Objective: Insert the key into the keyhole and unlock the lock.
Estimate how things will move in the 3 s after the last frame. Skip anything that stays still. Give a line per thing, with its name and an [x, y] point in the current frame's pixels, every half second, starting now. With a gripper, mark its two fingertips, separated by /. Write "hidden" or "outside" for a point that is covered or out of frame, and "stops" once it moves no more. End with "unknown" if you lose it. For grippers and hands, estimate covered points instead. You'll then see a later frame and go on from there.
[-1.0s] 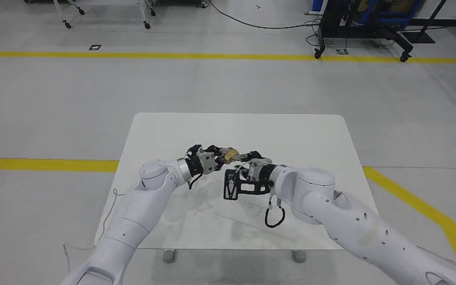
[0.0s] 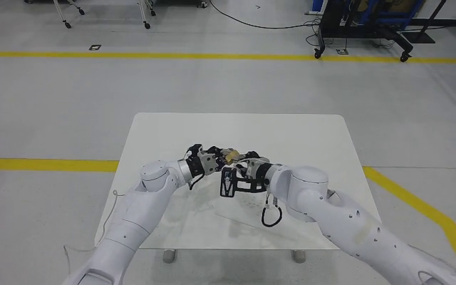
brass padlock: [229, 156] [229, 156] [229, 156] [235, 159] [241, 176] [246, 194] [248, 199]
small silver key: [239, 157] hidden [239, 156] [245, 158] [249, 173] [250, 188] [252, 191]
robot's left gripper: [235, 150]/[235, 150] [235, 150]/[235, 150] [232, 147]/[232, 147] [230, 147]/[230, 146] [242, 175]/[242, 175] [236, 192]/[249, 175] [233, 178]/[248, 154]
robot's right gripper: [235, 166]/[236, 156] [236, 163]/[236, 163] [238, 159]/[239, 159] [240, 162]/[250, 142] [271, 167]/[301, 123] stops

